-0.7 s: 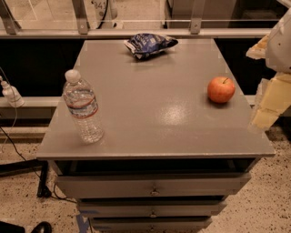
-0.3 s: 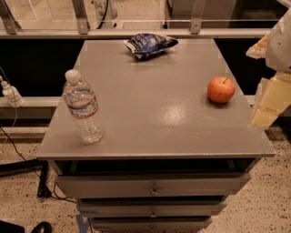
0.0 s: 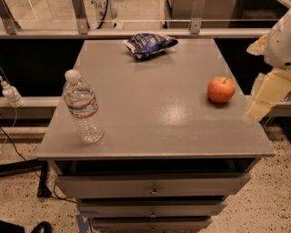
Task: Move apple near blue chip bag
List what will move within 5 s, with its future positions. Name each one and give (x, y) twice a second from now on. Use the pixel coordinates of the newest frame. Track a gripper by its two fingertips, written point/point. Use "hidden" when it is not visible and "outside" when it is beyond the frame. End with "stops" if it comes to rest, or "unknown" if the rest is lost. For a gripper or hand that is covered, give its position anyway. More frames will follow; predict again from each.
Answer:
red apple: (221, 90) (221, 90) (221, 90) (221, 90) (221, 90) (219, 91) (211, 81) (203, 63) (198, 40) (194, 38) (184, 32)
robot gripper: (246, 119)/(248, 51) (239, 111)/(251, 55) (231, 108)/(249, 61) (223, 107)/(245, 67) (216, 106)/(241, 74) (208, 102)/(218, 83) (201, 88)/(207, 74) (193, 71)/(199, 55) (188, 49)/(194, 31) (184, 47)/(190, 30) (175, 41)/(181, 25)

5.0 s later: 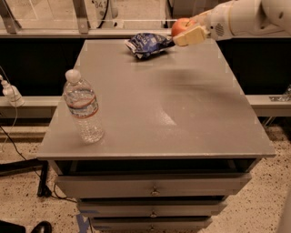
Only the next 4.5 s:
red apple: (184, 32) (179, 28) (177, 30) (177, 36) (176, 41) (172, 48) (169, 50) (169, 49) (169, 51) (168, 53)
robot gripper: (175, 41)/(181, 25) (170, 37)/(176, 21) (168, 38)/(174, 24) (168, 43)/(174, 29) (168, 47)/(174, 34) (164, 54)/(170, 41) (162, 56)/(167, 43) (161, 55)/(167, 43) (160, 57)/(173, 39) (161, 58)/(181, 35)

